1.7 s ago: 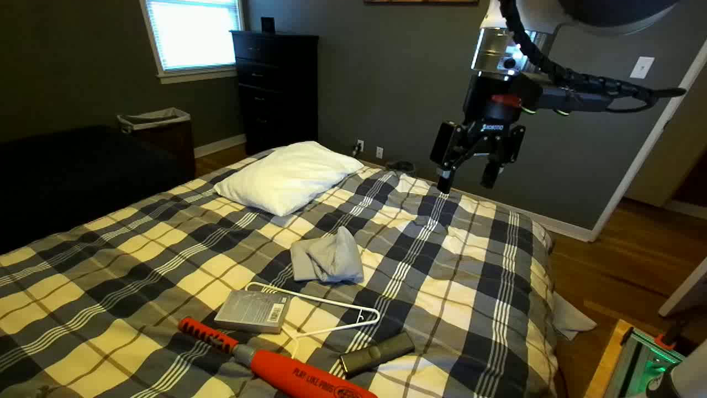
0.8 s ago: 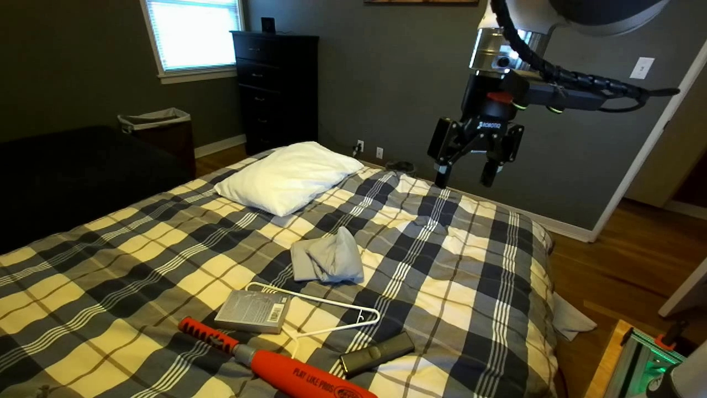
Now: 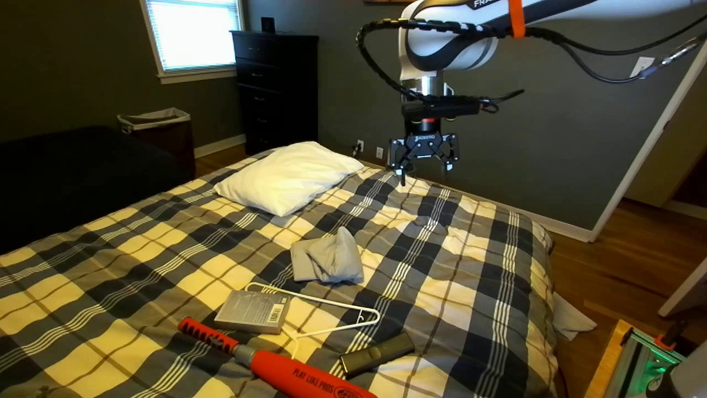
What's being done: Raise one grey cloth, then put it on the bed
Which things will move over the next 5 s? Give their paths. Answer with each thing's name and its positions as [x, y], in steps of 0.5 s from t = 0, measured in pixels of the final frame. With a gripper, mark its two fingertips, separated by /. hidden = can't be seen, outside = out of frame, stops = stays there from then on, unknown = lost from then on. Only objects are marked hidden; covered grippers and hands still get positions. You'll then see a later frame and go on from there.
gripper: [443, 180]/[406, 185] [437, 178]/[400, 182] [420, 182]/[388, 189] [414, 190]/[384, 200] [395, 192]/[367, 200] [370, 213]/[344, 224] [371, 209]/[345, 219] [364, 217]/[339, 227] [349, 233]/[324, 244] [349, 237]/[325, 247] [355, 238]/[332, 249]

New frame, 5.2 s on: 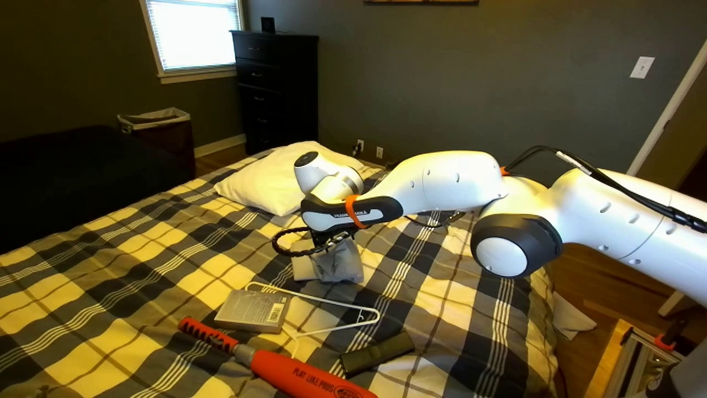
gripper: [352, 237]/[329, 249] [342, 232]/[320, 247] [344, 232]/[321, 247] [340, 242]/[315, 252] [344, 255]/[318, 262] [351, 256]/[326, 263] [360, 248]/[335, 255] [373, 251]/[350, 258] [370, 255]/[358, 258] [357, 254]/[355, 255] [351, 248]/[349, 249]

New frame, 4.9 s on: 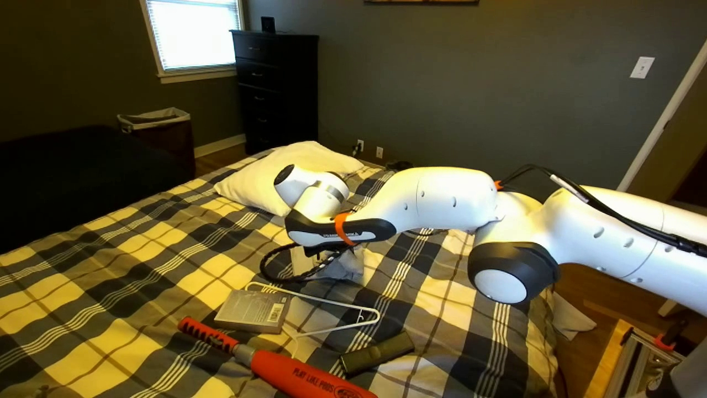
crumpled grey cloth: [338, 260] [332, 258] [310, 257] [279, 264] [267, 274] [260, 285] [254, 295] [255, 297] [260, 290] [261, 282] [260, 278]
gripper: [353, 250]/[351, 251] [342, 240]/[341, 242] [324, 219]/[323, 220] [277, 214]/[276, 216] [260, 217]/[258, 220] [232, 241]/[231, 244] [244, 256]/[243, 259] [246, 255]/[245, 258] [252, 248]/[250, 251] [277, 249]/[275, 252] [275, 235]/[273, 238]

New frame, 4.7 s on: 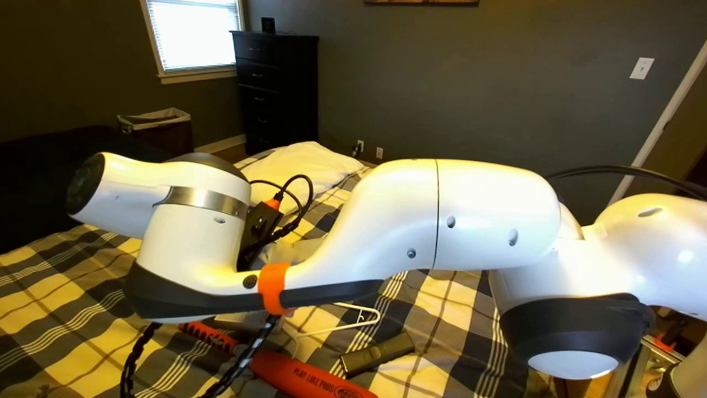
crumpled grey cloth: [260, 279] [261, 277] [262, 275] [269, 281] [273, 280] [294, 264] [314, 259] [333, 255] [335, 262] stops
gripper: [273, 240]/[271, 243] [275, 235]/[273, 238] [267, 237]/[266, 240] [279, 244]/[278, 246] [285, 242]/[283, 244] [301, 229]/[300, 231] [331, 220]/[331, 222] [348, 219]/[347, 221] [339, 236]/[338, 238] [333, 255]/[327, 262] [355, 253]/[336, 265]

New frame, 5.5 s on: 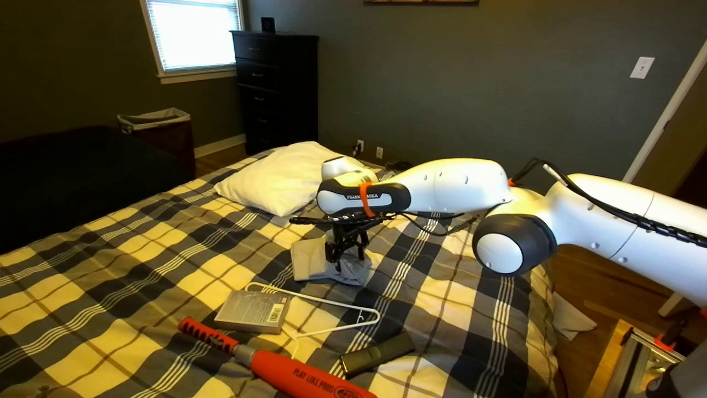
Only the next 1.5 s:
gripper: [362, 258]/[341, 269] [330, 229]/[306, 240] [328, 224]/[300, 238] [339, 219]/[311, 226]

